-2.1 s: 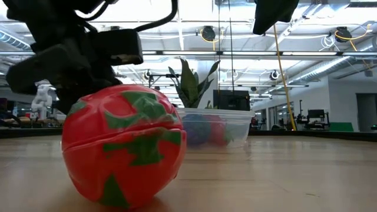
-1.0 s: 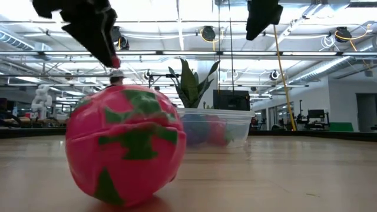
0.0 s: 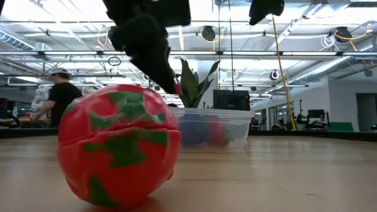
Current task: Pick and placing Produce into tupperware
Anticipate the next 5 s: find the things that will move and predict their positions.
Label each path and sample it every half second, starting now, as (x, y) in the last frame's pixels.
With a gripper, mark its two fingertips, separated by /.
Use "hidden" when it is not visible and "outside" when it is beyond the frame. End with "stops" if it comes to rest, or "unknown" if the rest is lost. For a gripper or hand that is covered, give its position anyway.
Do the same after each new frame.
pink and green toy dragon fruit: (119, 147) (118, 147) (118, 147) (120, 146) (118, 147) (120, 146) (120, 146) (120, 146) (121, 146) (120, 146) (156, 145)
robot's left gripper: (176, 91)/(175, 92) (177, 111)/(177, 113) (178, 114)/(178, 115) (178, 113)/(178, 116) (162, 49)/(161, 44) outside outside (155, 2)/outside (135, 48)/(47, 20) (162, 42)/(59, 5) (171, 114)/(69, 121)
robot's right gripper: (251, 25)/(252, 31) (252, 25)/(253, 32) (252, 25)/(253, 31) (252, 25)/(253, 31) (252, 25)/(253, 31) (250, 23)/(251, 30) (248, 22)/(249, 28) (247, 21)/(249, 28) (247, 21)/(248, 28) (244, 19)/(246, 26) (241, 15)/(243, 23)

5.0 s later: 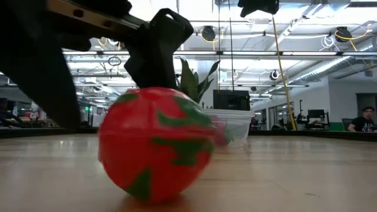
pink and green toy dragon fruit: (156, 145) (157, 143) (158, 141) (157, 141) (166, 140) (171, 130) (183, 100) (189, 72) (182, 70) (181, 74) (184, 82)
robot's left gripper: (171, 114)/(69, 121) (176, 127)/(61, 137) (192, 115)/(80, 115) (206, 132)/(109, 137) (196, 163)/(122, 183) (199, 158)/(139, 169) (214, 107)/(182, 109) (199, 61)/(187, 60) (187, 62)/(180, 59) (190, 93)/(185, 92) (191, 103)/(188, 102)
robot's right gripper: (241, 15)/(243, 23) (240, 14)/(242, 22) (240, 14)/(242, 22) (239, 11)/(241, 20) (238, 11)/(240, 20) (238, 10)/(240, 19) (238, 10)/(240, 19) (240, 7)/(242, 16) outside/(248, 7) outside/(249, 8) outside/(250, 8)

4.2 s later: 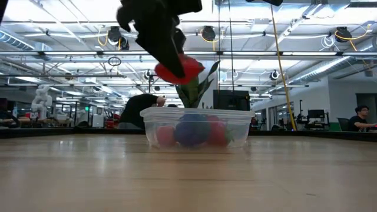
pink and green toy dragon fruit: (179, 69) (182, 77) (185, 85) (188, 93) (183, 101) (182, 113) (183, 120) stops
robot's left gripper: (187, 77)/(181, 76) (191, 99)/(186, 97) (192, 103)/(189, 102) (196, 101)/(194, 99) (189, 111)/(187, 110) (189, 116)/(188, 117) (189, 117)/(188, 118) (187, 65)/(184, 56) outside outside outside
robot's right gripper: outside/(249, 7) outside/(250, 8) outside/(250, 8) outside/(250, 8) outside/(251, 7) outside/(251, 7) outside/(251, 7) outside/(251, 7) outside/(254, 9) (255, 0)/(254, 9) (259, 1)/(259, 4)

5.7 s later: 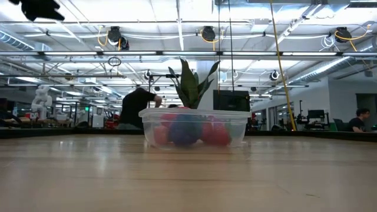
robot's left gripper: (66, 17)/(61, 5) (71, 40)/(67, 26) (94, 56)/(91, 46) (106, 58)/(108, 51) (92, 38)/(86, 26) (89, 40)/(80, 27) (92, 54)/(85, 43) stops
robot's right gripper: outside (311, 8)/(311, 9) (293, 37)/(293, 38) (290, 40)/(290, 40) (305, 18)/(304, 19) (296, 36)/(295, 37) (294, 46)/(293, 47) (293, 50)/(292, 51) stops

